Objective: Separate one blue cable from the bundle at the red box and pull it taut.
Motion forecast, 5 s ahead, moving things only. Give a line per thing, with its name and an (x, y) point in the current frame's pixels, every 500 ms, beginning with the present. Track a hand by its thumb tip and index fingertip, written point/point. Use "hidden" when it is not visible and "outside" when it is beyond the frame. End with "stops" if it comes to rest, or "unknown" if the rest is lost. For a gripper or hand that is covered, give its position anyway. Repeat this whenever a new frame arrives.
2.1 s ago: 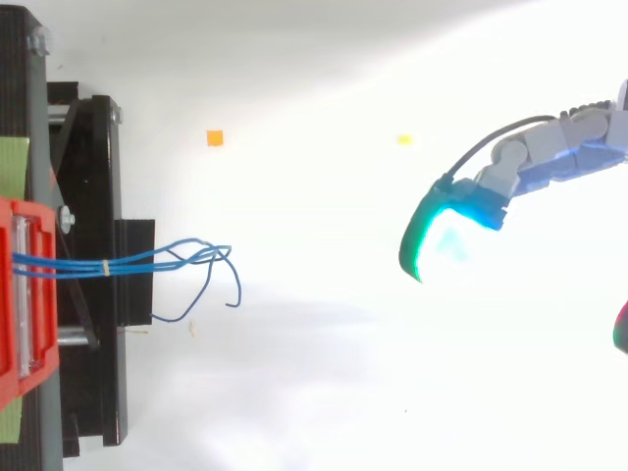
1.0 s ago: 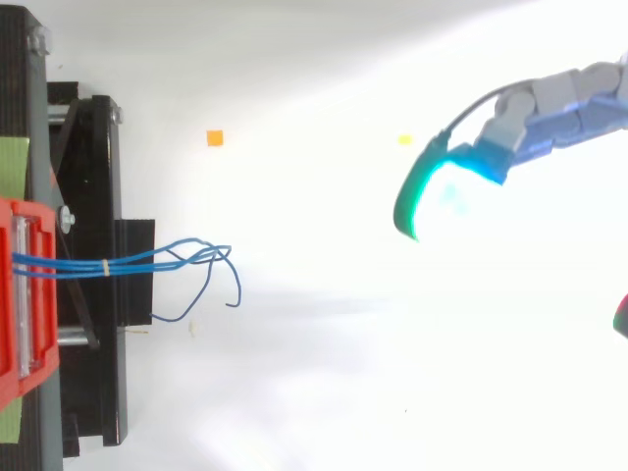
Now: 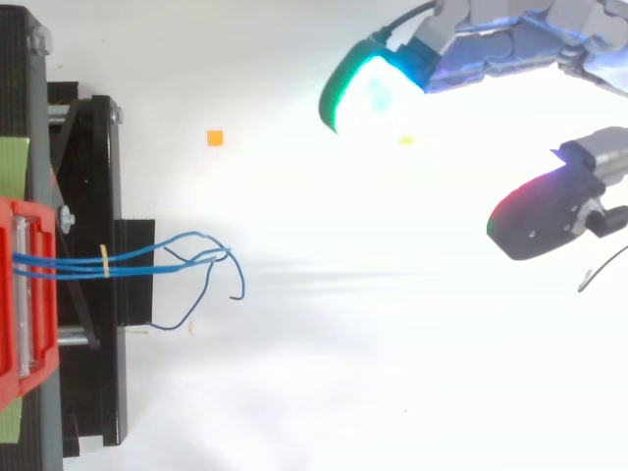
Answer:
blue cable: (152, 248) (152, 248) (152, 248) (152, 248) (152, 248) (152, 246) (152, 245) (152, 245) (152, 246) (153, 251) (155, 265)
banded blue cable bundle: (147, 271) (147, 271) (147, 271) (147, 271) (147, 271) (147, 272) (147, 272) (147, 272) (147, 273) (148, 280) (149, 295)
robot hand: (488, 226)/(341, 130) (418, 205)/(296, 118) (312, 224)/(215, 151) (231, 271)/(155, 216) (161, 320)/(105, 282) (167, 280)/(114, 262) (183, 300)/(129, 278) (182, 314)/(133, 297) (176, 309)/(130, 295) (169, 318)/(122, 304) (161, 326)/(122, 321)

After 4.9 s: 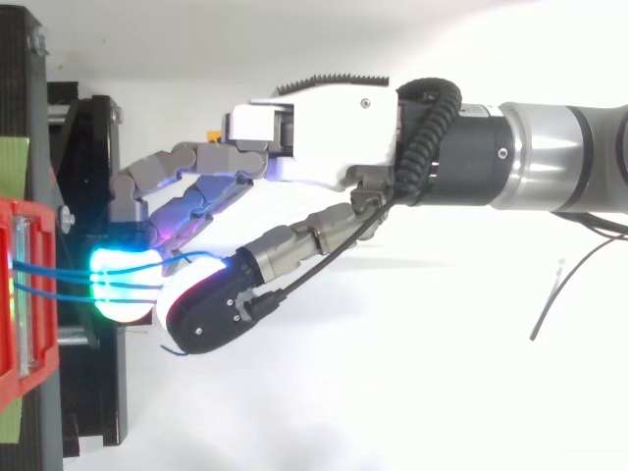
blue cable: (155, 264) (155, 273) (156, 282) (158, 283) (159, 284) (160, 286) (160, 284) (163, 280) (167, 274) stops
banded blue cable bundle: (149, 293) (150, 302) (150, 310) (151, 310) (152, 311) (153, 311) (153, 308) (156, 302) (160, 298) stops
robot hand: (164, 329)/(124, 320) (162, 332)/(122, 329) (169, 344)/(130, 336) (167, 343)/(137, 337) (177, 354)/(148, 339) (178, 356)/(154, 339) (181, 352)/(160, 337) (195, 358)/(166, 334) (205, 364)/(171, 329) (198, 358)/(170, 329) (192, 354)/(171, 331)

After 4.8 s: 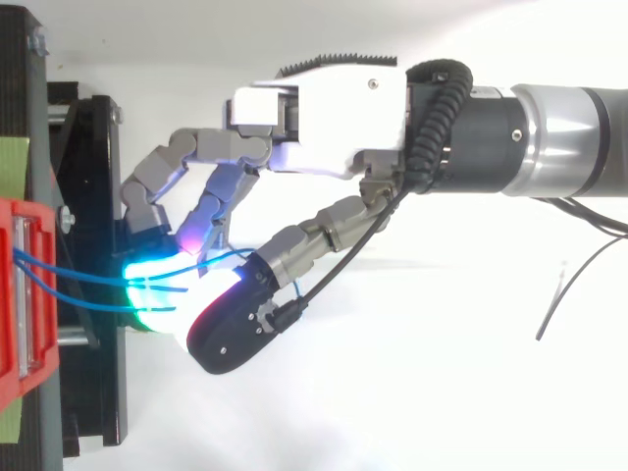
banded blue cable bundle: (162, 299) (162, 302) (162, 304) (162, 305) (162, 306) (168, 316) (168, 313) (169, 310) (167, 314) stops
robot hand: (185, 346)/(170, 330) (203, 364)/(174, 332) (214, 377)/(177, 335) (198, 366)/(176, 336) (189, 362)/(180, 337) (213, 381)/(191, 335) (190, 339)/(187, 331) (167, 296)/(182, 327) (181, 336)/(180, 330) (182, 347)/(180, 331) (185, 346)/(182, 330)

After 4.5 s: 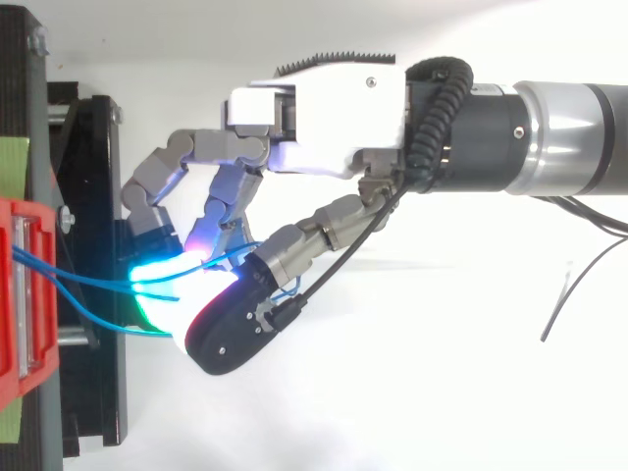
blue cable: (171, 277) (169, 277) (168, 278) (167, 279) (165, 283) (163, 287) (162, 290) (160, 298) (158, 306) (157, 312) (155, 316)
banded blue cable bundle: (166, 316) (165, 317) (163, 318) (162, 319) (159, 326) (157, 334) (155, 339) (153, 342) (151, 343) (149, 342) (147, 339)
robot hand: (182, 347)/(180, 331) (185, 346)/(182, 330) (188, 344)/(184, 330) (191, 342)/(186, 330) (184, 329)/(187, 332) (176, 316)/(188, 333) (174, 321)/(188, 335) (168, 309)/(194, 340) (166, 316)/(196, 344) (169, 312)/(176, 338) (176, 320)/(147, 329)

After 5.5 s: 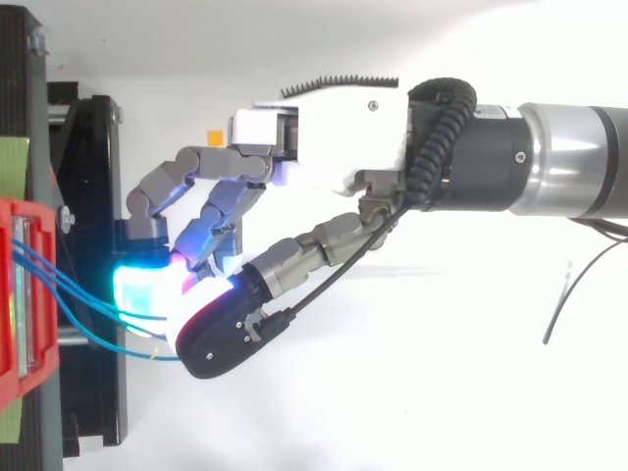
robot hand: (174, 351)/(146, 336) (180, 360)/(159, 348) (187, 362)/(169, 351) (194, 364)/(179, 353) (199, 366)/(187, 354) (213, 388)/(187, 356) (209, 384)/(190, 354) (205, 381)/(193, 352) (205, 379)/(195, 352) (206, 378)/(198, 352) (201, 368)/(201, 353)

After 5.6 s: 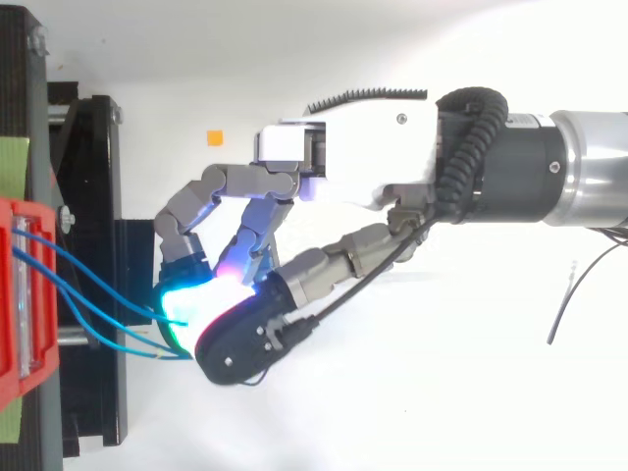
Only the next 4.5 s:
blue cable: (164, 320) (164, 319) (164, 320) (166, 320) (173, 315) (187, 307) (207, 283) (218, 264) (216, 284) (215, 295)
banded blue cable bundle: (153, 349) (153, 344) (153, 344) (154, 345) (156, 345) (161, 346) (153, 365) (133, 378) (133, 366) (139, 367)
robot hand: (193, 353)/(203, 354) (186, 341)/(203, 352) (195, 357)/(203, 354) (202, 368)/(205, 353) (213, 364)/(216, 350) (237, 357)/(239, 345) (293, 340)/(289, 330) (327, 326)/(321, 321) (325, 354)/(320, 346) (326, 373)/(320, 362)

